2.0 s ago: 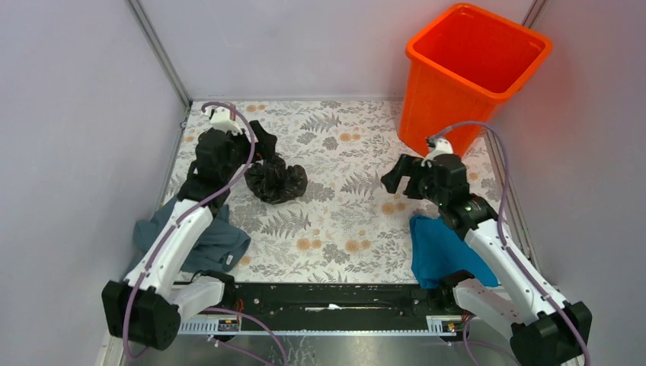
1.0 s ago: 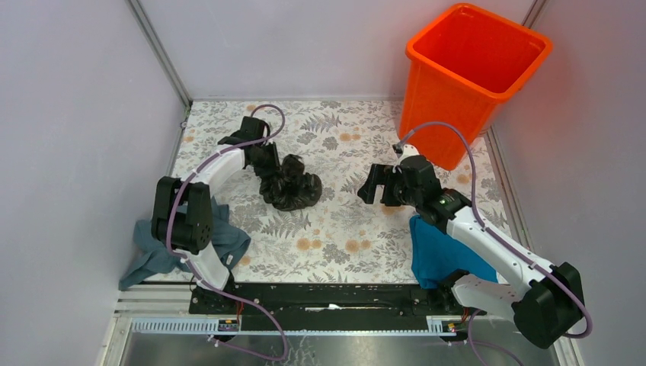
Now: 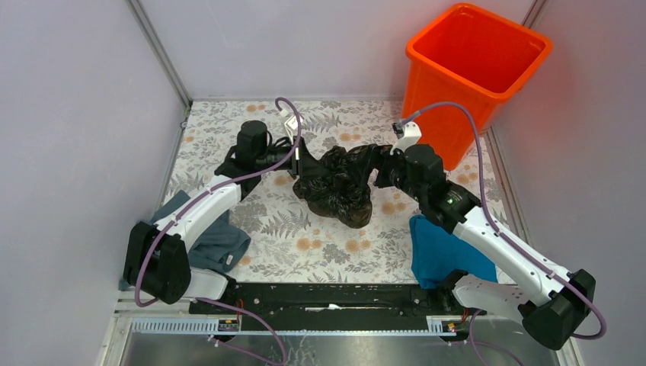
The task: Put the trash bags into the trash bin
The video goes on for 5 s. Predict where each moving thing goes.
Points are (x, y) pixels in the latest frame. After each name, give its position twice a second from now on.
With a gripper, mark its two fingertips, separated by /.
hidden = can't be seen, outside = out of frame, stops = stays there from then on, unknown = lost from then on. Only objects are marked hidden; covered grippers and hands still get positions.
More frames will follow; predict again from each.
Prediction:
black trash bag: (337, 184) (355, 182) (342, 177) (338, 167) (339, 165) (344, 169) (347, 164) (344, 161) (320, 172) (304, 189) (304, 182)
robot's left gripper: (329, 171)/(329, 171) (314, 164)/(330, 171) (302, 154)/(318, 169) (273, 142)/(296, 154) (276, 143)/(299, 154) (297, 153)/(316, 165) (320, 135)/(336, 162) (328, 137)/(328, 138) (311, 138)/(311, 138) (302, 147)/(302, 147) (294, 152)/(294, 152)
robot's right gripper: (350, 166)/(374, 164) (362, 151)/(362, 151) (329, 158)/(329, 158) (369, 117)/(369, 117) (355, 141)/(355, 141) (372, 139)/(372, 139) (357, 112)/(357, 112) (357, 105)/(366, 112) (370, 185)/(395, 179) (326, 187)/(342, 184) (318, 183)/(318, 183)

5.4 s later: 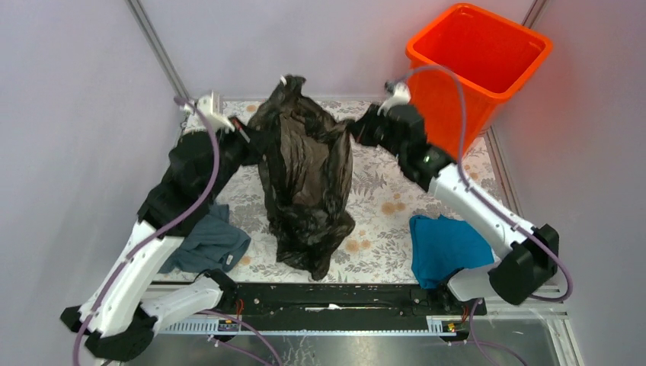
black trash bag: (305, 177) (306, 156) (307, 145) (308, 135) (301, 158) (295, 167) (303, 170) (307, 171) (306, 169) (308, 165) (312, 156)
robot's left gripper: (272, 131)/(272, 131) (233, 54)/(233, 54) (260, 195)/(260, 195) (249, 141)/(249, 141) (228, 131)/(228, 131) (233, 137)/(233, 137) (322, 138)/(322, 138) (322, 133)/(322, 133) (325, 130)/(325, 130) (311, 145)/(323, 140) (276, 165)/(295, 173)
robot's right gripper: (348, 126)/(348, 126) (416, 44)/(416, 44) (371, 182)/(371, 182) (395, 122)/(395, 122) (385, 122)/(385, 122) (378, 137)/(378, 137) (315, 151)/(315, 151) (317, 159)/(325, 153) (293, 173)/(314, 158) (315, 155)/(315, 155) (320, 141)/(320, 141)

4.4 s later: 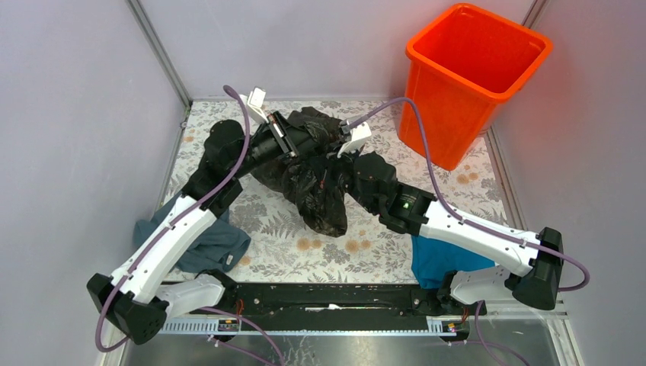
black trash bag: (307, 168) (312, 155) (313, 161) (315, 164) (319, 162) (320, 157) (315, 150) (305, 148) (301, 161) (296, 169) (294, 168)
robot's left gripper: (322, 138)/(325, 137) (267, 165)/(286, 172) (306, 171)/(330, 177) (299, 169)/(324, 170) (304, 168)/(331, 171) (311, 157)/(336, 163) (325, 147)/(326, 148) (292, 132)/(292, 132) (319, 136)/(319, 136) stops
robot's right gripper: (310, 157)/(310, 157) (323, 137)/(323, 137) (307, 151)/(307, 151) (303, 148)/(303, 148) (309, 146)/(309, 146) (312, 143)/(312, 143) (311, 136)/(314, 145) (328, 172)/(354, 165) (326, 169)/(350, 138) (293, 179)/(315, 149) (305, 183)/(331, 153)

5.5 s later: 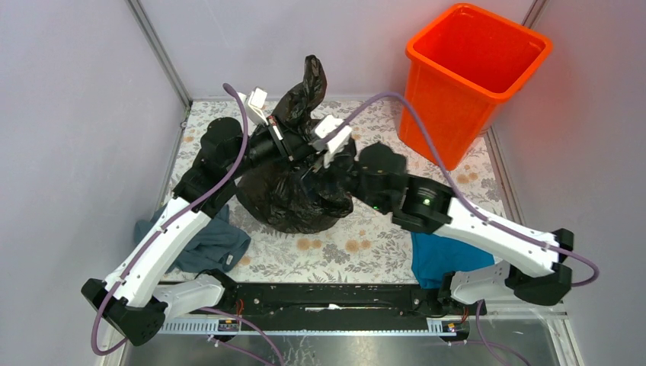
black trash bag: (296, 169) (272, 163) (253, 159) (250, 160) (252, 160) (248, 155) (242, 150) (204, 145) (158, 118) (236, 68) (342, 39)
orange trash bin: (468, 83) (468, 83) (468, 83) (468, 83) (466, 84) (456, 88) (423, 103) (375, 125) (362, 130) stops
robot's left gripper: (319, 142)/(319, 142) (289, 134)/(289, 134) (252, 133)/(252, 133) (258, 135)/(258, 135) (260, 135)/(260, 135) (253, 128)/(253, 128) (243, 119)/(243, 119) (195, 113)/(195, 113) (130, 62)/(130, 62) outside outside
robot's right gripper: (290, 172)/(317, 142) (306, 169)/(336, 143) (388, 65)/(433, 52) (408, 60)/(444, 50) (430, 72)/(453, 54) (431, 71)/(438, 63) (385, 101)/(388, 92) (332, 146)/(334, 136) (325, 163)/(344, 126) (354, 179)/(378, 143) (361, 191)/(386, 157)

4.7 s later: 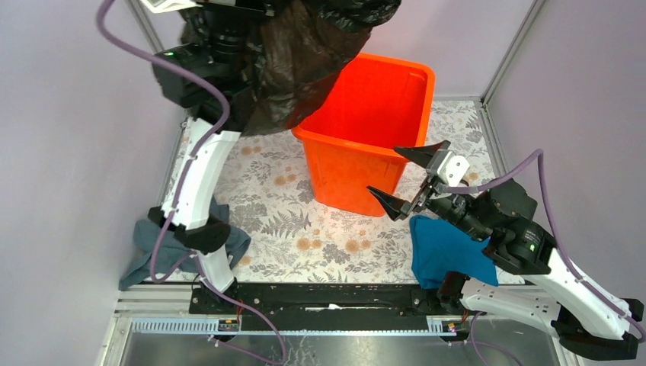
black trash bag: (298, 45) (371, 35) (388, 48) (307, 78) (316, 81) (316, 81) (313, 81) (311, 80) (323, 80) (336, 81) (352, 82)
robot's left gripper: outside outside (338, 2)/(338, 2) (268, 4)/(268, 4) outside outside (336, 4)/(336, 4) (336, 13)/(336, 13) (334, 22)/(334, 22) (289, 56)/(292, 69) (250, 81)/(275, 87)
robot's right gripper: (364, 184)/(389, 148) (364, 189)/(389, 157) (416, 163)/(451, 142) (421, 116)/(466, 110) (371, 121)/(411, 96) (405, 89)/(448, 53) (302, 62)/(343, 28) (305, 66)/(346, 36) (328, 37)/(330, 35) (371, 12)/(371, 12) (435, 14)/(435, 14)

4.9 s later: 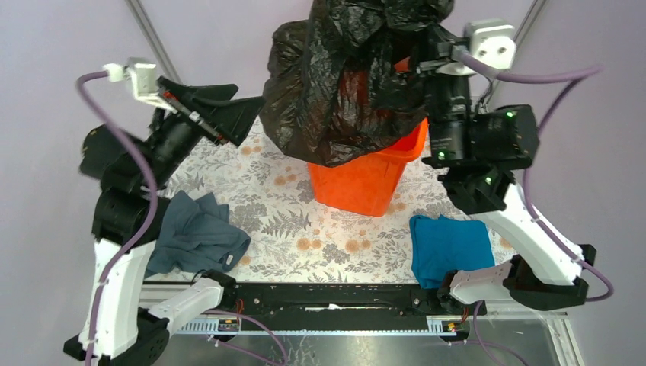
black trash bag: (349, 81) (372, 89) (371, 86) (371, 78) (370, 73) (363, 73) (356, 76) (340, 82) (338, 87) (344, 89) (350, 91)
robot's left gripper: (242, 84)/(266, 93) (312, 79)/(326, 78) (343, 91)/(348, 92) (311, 76)/(338, 81) (356, 102)/(369, 119) (339, 104)/(362, 112) (279, 103)/(307, 113) (260, 113)/(275, 100) (242, 107)/(257, 99) (285, 103)/(290, 93) (291, 77)/(291, 77)
robot's right gripper: (425, 13)/(425, 13) (441, 22)/(441, 22) (387, 8)/(387, 8) outside outside (374, 15)/(374, 15) (386, 35)/(386, 35) (350, 23)/(350, 23) (380, 59)/(380, 59) (396, 64)/(396, 64) (387, 82)/(412, 83)

